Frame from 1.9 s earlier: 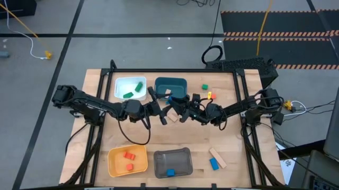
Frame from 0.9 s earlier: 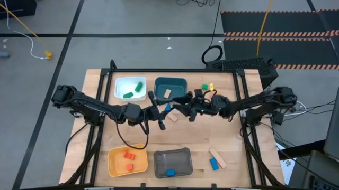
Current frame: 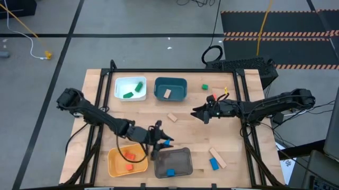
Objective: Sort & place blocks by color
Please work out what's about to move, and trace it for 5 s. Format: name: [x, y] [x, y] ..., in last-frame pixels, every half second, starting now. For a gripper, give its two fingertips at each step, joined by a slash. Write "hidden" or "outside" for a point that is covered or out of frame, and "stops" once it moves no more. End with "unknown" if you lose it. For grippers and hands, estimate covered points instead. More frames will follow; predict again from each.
small blue block: [167, 142] [168, 149] [164, 152] [161, 164] stops
red cube: [213, 97] [213, 97] [213, 97] [213, 97] hidden hidden hidden hidden [212, 97] [206, 97] [201, 97]
robot's left gripper: [174, 140]/[173, 145] [173, 150]/[173, 155] [167, 153]/[166, 158] [170, 153]/[169, 159] [174, 140]/[173, 145] [167, 127]/[166, 132] [168, 114]/[167, 118] [168, 106]/[168, 111] stops
robot's right gripper: [191, 112]/[193, 109] [192, 114]/[194, 111] [193, 116]/[196, 113] [193, 115]/[196, 112] [196, 100]/[200, 97] [201, 93]/[207, 90] [210, 95]/[216, 93] [211, 95]/[218, 93] [208, 96]/[216, 95] [209, 98]/[215, 96] [210, 98]/[213, 97]

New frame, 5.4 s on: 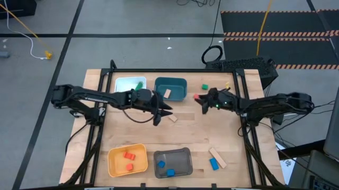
red cube: [197, 97] [191, 104] [188, 108] [185, 110] [184, 109] [182, 109] [180, 108] [179, 107] [180, 106] [180, 107] [165, 117]
robot's left gripper: [172, 109]/[172, 113] [178, 106]/[180, 109] [181, 109]/[182, 111] [181, 108]/[183, 112] [181, 106]/[183, 110] [182, 107]/[183, 109] [181, 107]/[182, 109] [181, 107]/[183, 110] [182, 108]/[182, 109] [182, 108]/[182, 109] [180, 111]/[180, 112]
robot's right gripper: [195, 98]/[196, 96] [192, 107]/[193, 103] [187, 111]/[188, 106] [185, 111]/[186, 107] [184, 110]/[185, 106] [183, 110]/[184, 106] [178, 112]/[179, 108] [179, 108]/[181, 104] [180, 107]/[181, 103] [180, 108]/[183, 101] [190, 102]/[195, 95]

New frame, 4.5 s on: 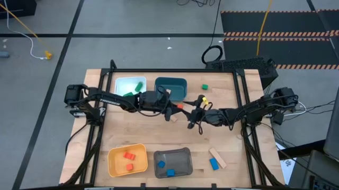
red cube: [180, 107] [165, 117] [150, 128] hidden hidden hidden [138, 159] stops
robot's left gripper: [182, 108]/[182, 109] [180, 111]/[180, 112] [161, 123]/[161, 124] [130, 149]/[131, 151] [132, 154]/[133, 156] [132, 152]/[134, 157] [137, 142]/[139, 146] [149, 118]/[149, 122] [153, 107]/[153, 112] stops
robot's right gripper: [180, 108]/[183, 101] [190, 102]/[195, 95] [197, 91]/[203, 86] [197, 88]/[203, 85] [197, 89]/[203, 85] [197, 88]/[202, 84] [197, 87]/[202, 83] [202, 85]/[206, 81] [202, 88]/[206, 83] [202, 88]/[205, 84] [201, 88]/[203, 86]

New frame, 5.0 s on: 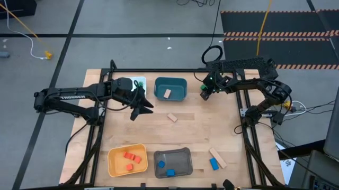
green cube: [203, 87] [194, 97] [185, 106] [178, 113] [176, 111] [175, 110] [175, 110] hidden hidden hidden hidden
robot's left gripper: [153, 107]/[153, 112] [158, 102]/[159, 106] [167, 107]/[169, 111] [173, 110]/[175, 113] [175, 111]/[177, 114] [175, 110]/[177, 113] [176, 111]/[177, 113] [171, 103]/[172, 105] [143, 91]/[145, 92] [133, 90]/[136, 92] [131, 91]/[135, 94]
robot's right gripper: [201, 88]/[203, 86] [189, 91]/[191, 88] [181, 110]/[182, 106] [176, 113]/[177, 109] [174, 111]/[175, 107] [173, 112]/[174, 108] [173, 117]/[174, 109] [181, 117]/[184, 110] [175, 118]/[179, 113] [172, 120]/[176, 115] [172, 120]/[175, 115]

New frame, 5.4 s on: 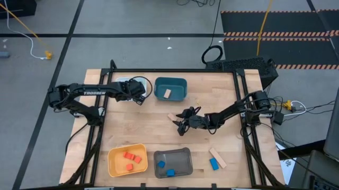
robot's right gripper: [172, 121]/[175, 116] [173, 123]/[176, 118] [172, 122]/[176, 117] [173, 120]/[176, 115] [173, 120]/[177, 115] [174, 117]/[176, 115] [171, 121]/[173, 117] [165, 120]/[169, 114] [167, 118]/[171, 113] stops

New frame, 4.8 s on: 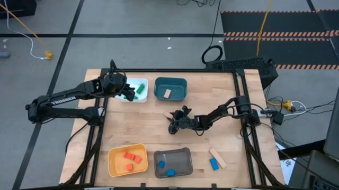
short plain wooden block: [168, 116] [167, 114] [170, 94] [174, 94] [177, 96] stops
robot's right gripper: [167, 118]/[170, 115] [165, 116]/[167, 113] [168, 96]/[171, 93] [170, 92]/[174, 88] [170, 90]/[175, 85] [175, 118]/[178, 111] [187, 152]/[189, 146] [190, 140]/[193, 134] [205, 139]/[211, 136] [208, 151]/[215, 149] [210, 154]/[216, 151]

